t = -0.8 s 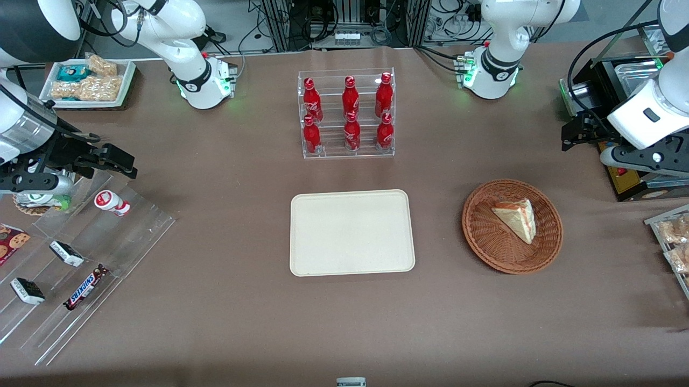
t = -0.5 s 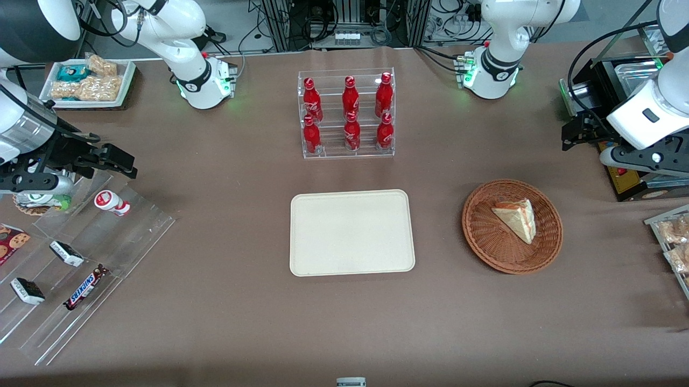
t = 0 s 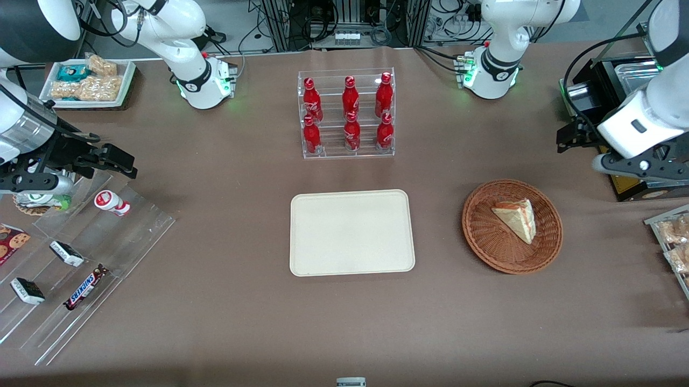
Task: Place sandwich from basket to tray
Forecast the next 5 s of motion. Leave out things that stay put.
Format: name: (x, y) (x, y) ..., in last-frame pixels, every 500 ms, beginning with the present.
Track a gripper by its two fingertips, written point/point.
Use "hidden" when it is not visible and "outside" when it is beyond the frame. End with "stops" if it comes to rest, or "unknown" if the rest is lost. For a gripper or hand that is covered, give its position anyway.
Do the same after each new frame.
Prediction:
triangular sandwich: (517, 219) (517, 219) (517, 219) (517, 219) (517, 219) (513, 220) (455, 226) (396, 232) (354, 228) stops
gripper: (561, 149)/(605, 156) (529, 182)/(566, 186) (512, 199)/(543, 193) (517, 212)/(536, 192) (515, 222)/(530, 201) (518, 217)/(523, 209) (473, 217)/(476, 214) (396, 217)/(401, 216) (354, 212)/(359, 211) (351, 217)/(358, 216) (344, 215)/(374, 209)

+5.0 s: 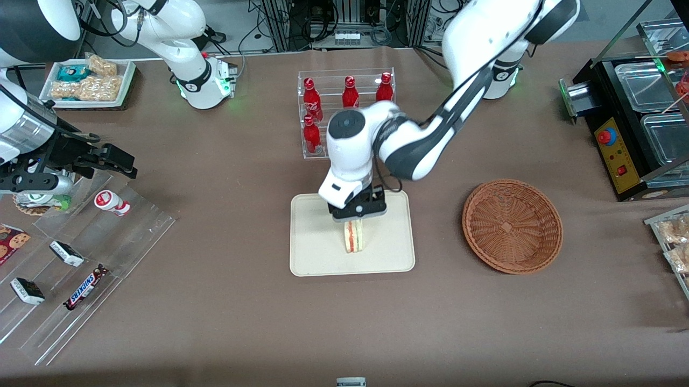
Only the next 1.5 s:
gripper: (344, 216)/(372, 211) (391, 203)/(426, 191) (455, 210)/(491, 201) (517, 179)/(558, 176)

